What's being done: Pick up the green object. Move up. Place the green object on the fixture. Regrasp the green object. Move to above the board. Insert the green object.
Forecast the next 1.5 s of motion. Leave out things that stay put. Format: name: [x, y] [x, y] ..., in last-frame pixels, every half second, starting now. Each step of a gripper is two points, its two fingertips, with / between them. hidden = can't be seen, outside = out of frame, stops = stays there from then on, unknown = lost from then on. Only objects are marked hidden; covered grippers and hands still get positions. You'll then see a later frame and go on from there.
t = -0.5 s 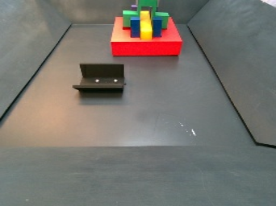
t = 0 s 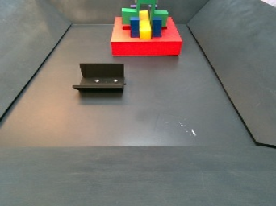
green arch-shaped block: [145, 12] [146, 14] [146, 16] [145, 19]
gripper: [139, 1]/[150, 2] [141, 4]/[151, 5] [141, 7]/[151, 8] [139, 16]/[149, 16]

